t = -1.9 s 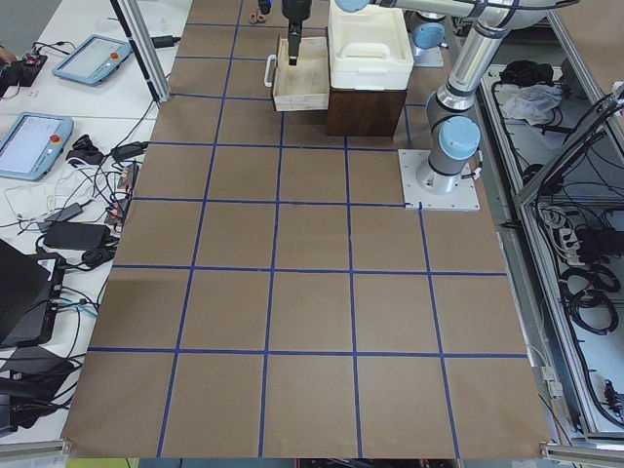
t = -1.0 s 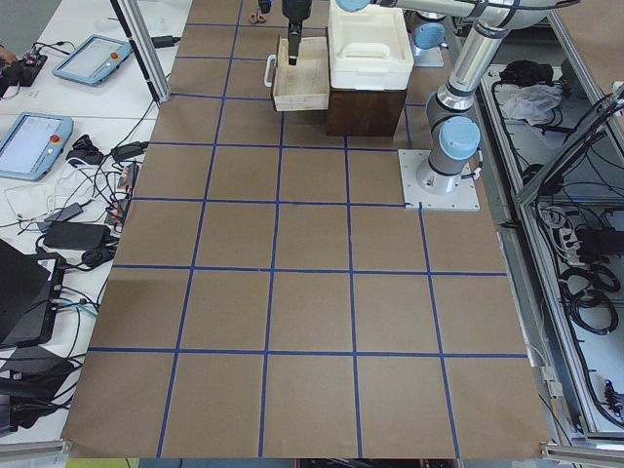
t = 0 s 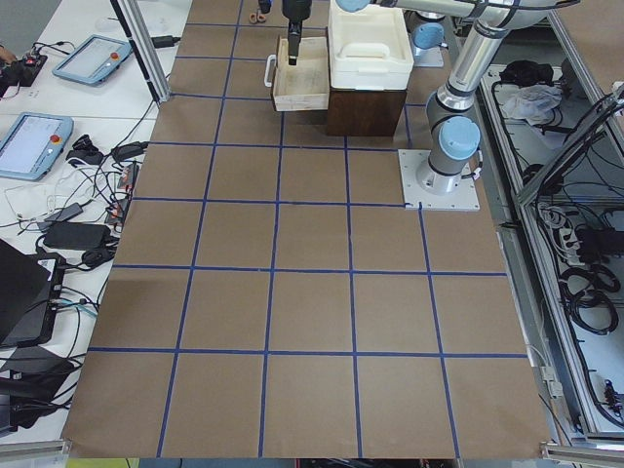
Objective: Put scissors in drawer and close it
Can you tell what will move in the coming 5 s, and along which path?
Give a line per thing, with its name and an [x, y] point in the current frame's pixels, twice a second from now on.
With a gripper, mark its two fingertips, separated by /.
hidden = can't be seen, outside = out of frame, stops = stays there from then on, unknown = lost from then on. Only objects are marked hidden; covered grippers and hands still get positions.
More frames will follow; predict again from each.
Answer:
robot's right gripper: outside outside outside outside outside outside outside outside [270, 3]/[251, 2] [269, 8]/[251, 7] [268, 13]/[251, 13]

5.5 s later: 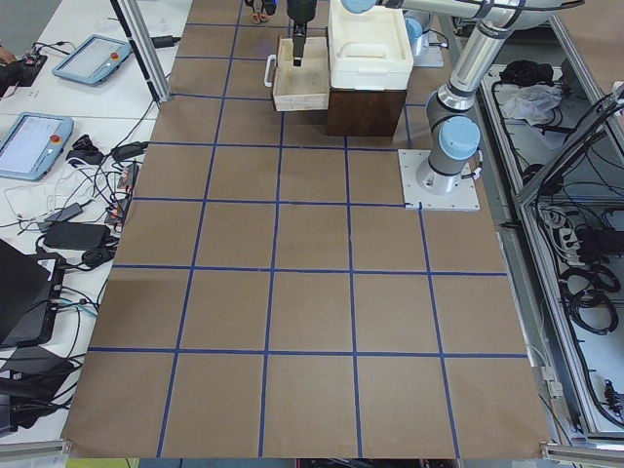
orange-handled scissors: [259, 13] [259, 8] [259, 3] [263, 5] [275, 22] [287, 38] [298, 54] [301, 64] [301, 70] [300, 75] [299, 80]
robot's right gripper: [263, 13]/[255, 13] [261, 10]/[255, 11] [265, 1]/[258, 2] outside [278, 4]/[271, 4] [293, 32]/[284, 31] [304, 52]/[295, 52] [308, 62]/[300, 62] [308, 67]/[300, 68] [307, 67]/[292, 67] [298, 47]/[277, 40]

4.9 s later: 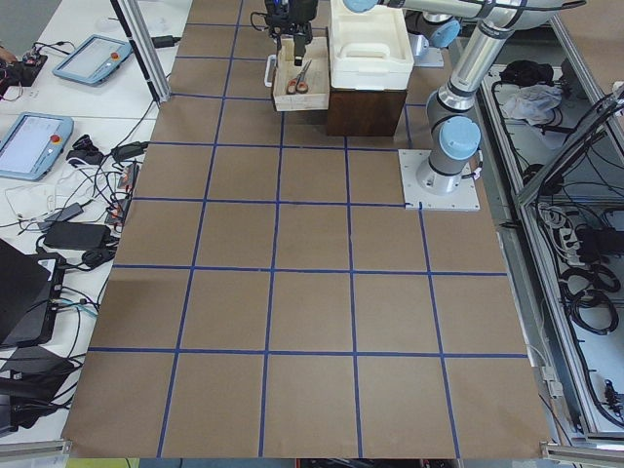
wooden drawer with white handle: [300, 74] [300, 74] [300, 74] [300, 74] [300, 74] [300, 74] [300, 74] [301, 74] [304, 74] [307, 74] [313, 74]
robot's left gripper: [298, 67]/[299, 47] [288, 67]/[290, 47] [254, 62]/[259, 44] [231, 77]/[238, 60] [233, 94]/[240, 78] [242, 101]/[250, 85] [250, 101]/[257, 85] [255, 99]/[262, 82] [259, 97]/[265, 80] [262, 94]/[268, 77] [266, 93]/[272, 75]
robot's right gripper: [302, 52]/[280, 47] [280, 15]/[269, 3] outside outside outside outside outside outside outside outside outside

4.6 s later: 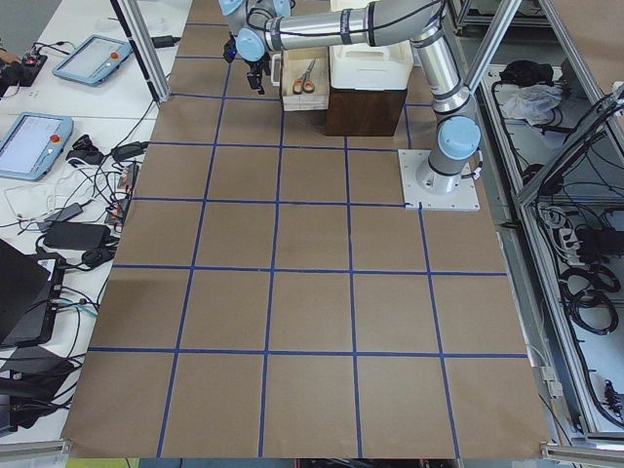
orange-handled scissors: [305, 80] [311, 80] [315, 80] [317, 80] [319, 80] [319, 80] [319, 80] [319, 80] [320, 80] [321, 80] [325, 80]
wooden drawer with white handle: [308, 74] [315, 74] [319, 74] [322, 74] [324, 74] [324, 74] [324, 74] [324, 74] [325, 74] [326, 74] [330, 74]
robot's left gripper: [263, 94]/[269, 77] [268, 93]/[274, 76] [275, 93]/[281, 75] [279, 92]/[284, 75] [279, 90]/[282, 71] [279, 85]/[276, 68] [284, 81]/[281, 64] [287, 78]/[284, 62] [292, 75]/[290, 59] [296, 76]/[293, 60] [301, 76]/[298, 60]

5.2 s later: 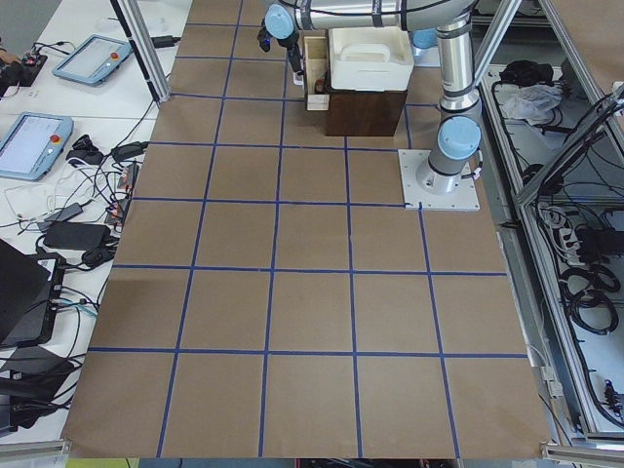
wooden drawer with white handle: [331, 74] [336, 74] [340, 74] [346, 74] [350, 74] stops
robot's left gripper: [303, 77]/[300, 61] [306, 78]/[304, 63] [311, 79]/[309, 64] [317, 80]/[314, 65] [322, 79]/[320, 65] [327, 77]/[324, 63] [328, 77]/[326, 63] [315, 69]/[314, 54] [295, 63]/[294, 45] stops

